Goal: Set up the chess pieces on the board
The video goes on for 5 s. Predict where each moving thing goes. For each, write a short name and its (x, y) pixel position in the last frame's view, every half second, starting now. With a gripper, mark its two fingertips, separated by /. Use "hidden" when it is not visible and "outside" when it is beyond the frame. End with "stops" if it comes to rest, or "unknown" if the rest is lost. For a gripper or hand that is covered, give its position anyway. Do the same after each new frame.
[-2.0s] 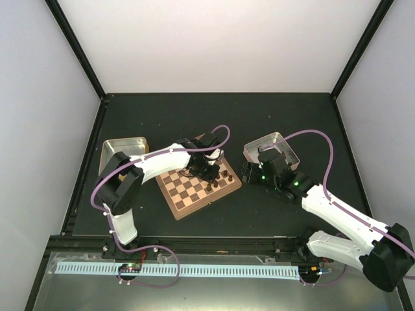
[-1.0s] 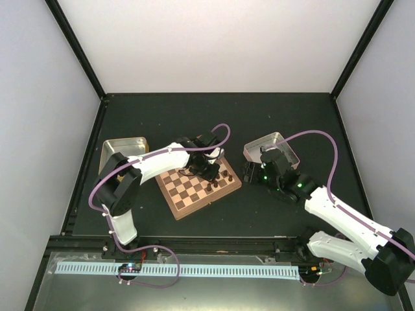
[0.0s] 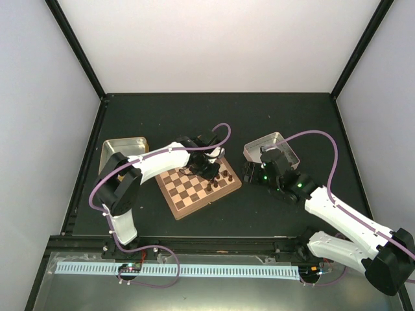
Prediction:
dark chess pawn: hidden hidden hidden hidden (267, 159) (267, 159) (267, 159) hidden (231, 159) (213, 162) (212, 161)
robot's left gripper: (212, 177)/(214, 177) (210, 175)/(214, 177) (206, 165)/(213, 168) (184, 145)/(198, 150) (182, 144)/(196, 148) (182, 144)/(196, 147) (182, 144)/(197, 147) (186, 146)/(201, 150) (205, 155)/(217, 161) (208, 160)/(217, 165) (210, 160)/(212, 161)
robot's right gripper: (241, 167)/(257, 170) (241, 167)/(257, 170) (245, 165)/(261, 168) (261, 148)/(274, 152) (263, 150)/(272, 153) (264, 151)/(270, 153) (264, 152)/(267, 153) (262, 148)/(264, 149) (228, 157)/(229, 159) (212, 159)/(212, 162) (211, 157)/(212, 162)

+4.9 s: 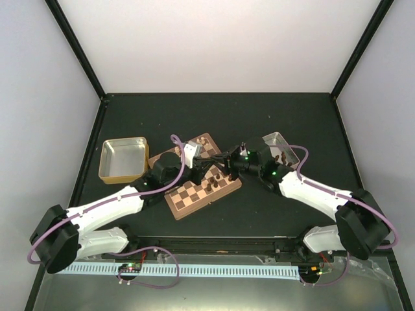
dark chess pawn: (212, 161) hidden hidden (204, 183) stops
dark chess piece: hidden (263, 170) (263, 170) (263, 170) (263, 170) (263, 170) (263, 170) (263, 170) (263, 170) (264, 170) (272, 168)
robot's left gripper: (210, 160)/(212, 161) (203, 166)/(205, 167) (201, 182)/(203, 183) (202, 184)/(204, 185) (203, 184)/(205, 185) (201, 182)/(207, 184) (190, 162)/(200, 165) (185, 163)/(194, 165) stops
robot's right gripper: (211, 158)/(212, 161) (225, 137)/(232, 147) (238, 144)/(248, 151) (239, 146)/(249, 153) (240, 147)/(250, 154) (241, 147)/(252, 154) (255, 159)/(265, 161) (256, 161)/(266, 162) (250, 135)/(264, 140) (258, 138)/(264, 140) (253, 147)/(256, 147)

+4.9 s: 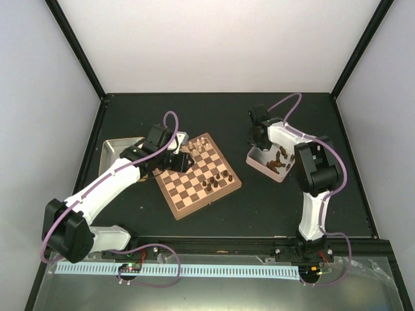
pink metal tin: (273, 157) (263, 165) stops
dark chess piece: (278, 164) hidden hidden hidden hidden hidden hidden (224, 146) (210, 149) (204, 151) (201, 150)
tall dark chess piece: (278, 156) hidden hidden hidden hidden (257, 157) (253, 162) stops
robot's left gripper: (184, 161)/(193, 163) (184, 162)/(193, 163) (184, 162)/(193, 163) (185, 159)/(195, 161) (185, 159)/(195, 161) (185, 159)/(195, 161) (190, 156)/(200, 158) (203, 147)/(213, 146) (201, 143)/(207, 142) (201, 145)/(204, 144) (202, 148)/(203, 148)
robot's right gripper: (255, 143)/(258, 144) (239, 169)/(241, 169) (239, 168)/(247, 168) (267, 165)/(275, 169) (268, 166)/(272, 169) (265, 164)/(270, 166) (264, 151)/(267, 152) (235, 148)/(237, 148) (206, 152)/(208, 150) (205, 156)/(206, 153) (205, 156)/(206, 154)

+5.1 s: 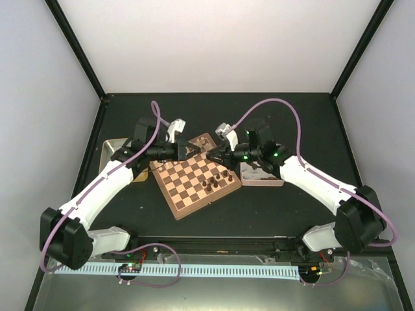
dark chess piece: (200, 150) (194, 171) (196, 184) stops
dark chess piece: hidden hidden hidden hidden hidden hidden (190, 144) (182, 146) (183, 146) (185, 147) (191, 149)
robot's left gripper: (198, 150)/(199, 150) (189, 175)/(191, 175) (197, 184)/(198, 184) (196, 184)/(199, 185) (195, 184)/(200, 186) (185, 163)/(196, 165) (173, 149)/(184, 151) (180, 147)/(188, 149) (183, 148)/(188, 149) (186, 150)/(187, 150) (188, 154)/(188, 154)
robot's right gripper: (207, 157)/(209, 155) (217, 154)/(219, 153) (221, 153)/(223, 152) (224, 153)/(227, 151) (224, 153)/(227, 152) (211, 157)/(213, 156) (190, 139)/(192, 140) (183, 143)/(184, 146) (183, 144)/(184, 146) (183, 144)/(186, 150) (192, 143)/(197, 148)

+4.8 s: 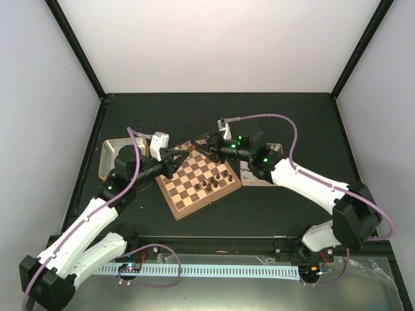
robot's left gripper: (187, 153)/(187, 153) (190, 155)/(190, 156) (188, 151)/(192, 153) (191, 151)/(194, 153) (192, 152)/(193, 152) (180, 165)/(181, 165) (198, 176)/(199, 177) (222, 180)/(223, 181) (222, 184)/(223, 185) (222, 182)/(223, 183) (220, 180)/(224, 183)
robot's right gripper: (191, 141)/(196, 148) (193, 147)/(195, 149) (196, 149)/(196, 152) (197, 145)/(197, 148) (196, 146)/(197, 152) (223, 144)/(230, 153) (244, 151)/(254, 159) (259, 155)/(270, 164) (265, 155)/(275, 165) stops

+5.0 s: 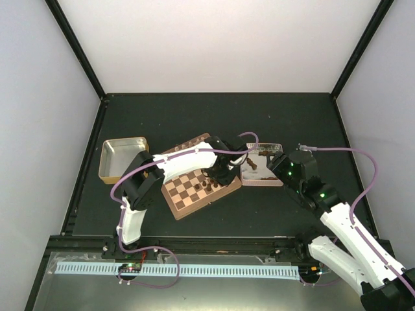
tall dark chess piece: (252, 163) (252, 163) (252, 163) hidden hidden hidden hidden (203, 164) (199, 168) (196, 183) hidden
robot's left gripper: (220, 180)/(224, 183) (220, 172)/(226, 176) (190, 153)/(201, 155) (185, 151)/(194, 152) (184, 152)/(194, 152) (185, 146)/(196, 147) (196, 148)/(202, 151) (202, 159)/(202, 159) (196, 159)/(198, 159) (192, 177)/(194, 178) (198, 186)/(200, 187)
robot's right gripper: (268, 155)/(278, 165) (267, 154)/(278, 162) (254, 155)/(265, 157) (249, 166)/(258, 165) (252, 164)/(255, 164) (234, 153)/(236, 152) (205, 166)/(205, 164) (203, 168)/(203, 166) (206, 170)/(211, 158) (227, 163)/(240, 156) (230, 167)/(244, 163)

